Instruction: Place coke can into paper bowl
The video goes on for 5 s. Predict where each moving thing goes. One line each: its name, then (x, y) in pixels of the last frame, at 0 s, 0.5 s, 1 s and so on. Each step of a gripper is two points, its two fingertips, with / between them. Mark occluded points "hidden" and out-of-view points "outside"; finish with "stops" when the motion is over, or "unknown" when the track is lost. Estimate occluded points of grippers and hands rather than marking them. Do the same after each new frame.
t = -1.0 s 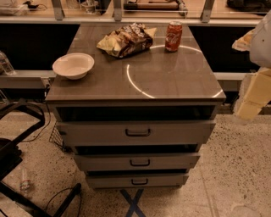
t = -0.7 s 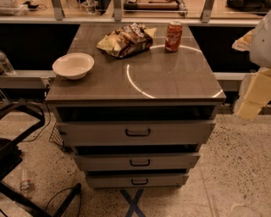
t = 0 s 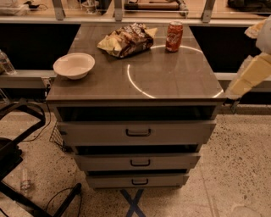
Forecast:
robot gripper: (229, 96)/(227, 91) (219, 87)/(219, 83) (215, 76)/(216, 72) (202, 66)/(203, 61) (189, 55)/(190, 51) (177, 45)/(181, 40) (171, 41)/(176, 34) (166, 40)/(171, 32) (162, 41)/(168, 31) (162, 35)/(167, 29) (164, 34)/(167, 30)

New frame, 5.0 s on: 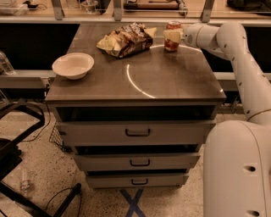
red coke can: (172, 36) (171, 37) (173, 25) (172, 15) (163, 21) (146, 34) (132, 47) (120, 57) (112, 66) stops
robot gripper: (164, 34)/(167, 30) (162, 34)/(166, 30) (164, 22)/(168, 17) (163, 11)/(167, 6) (152, 17)/(158, 10) (136, 31)/(141, 23) (121, 45)/(127, 35) (109, 57)/(115, 46) (101, 67)/(107, 53) stops

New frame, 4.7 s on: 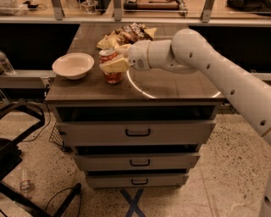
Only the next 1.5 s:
robot gripper: (100, 67)/(106, 53) (100, 65)/(106, 52) (99, 71)/(108, 45) (98, 78)/(111, 39)

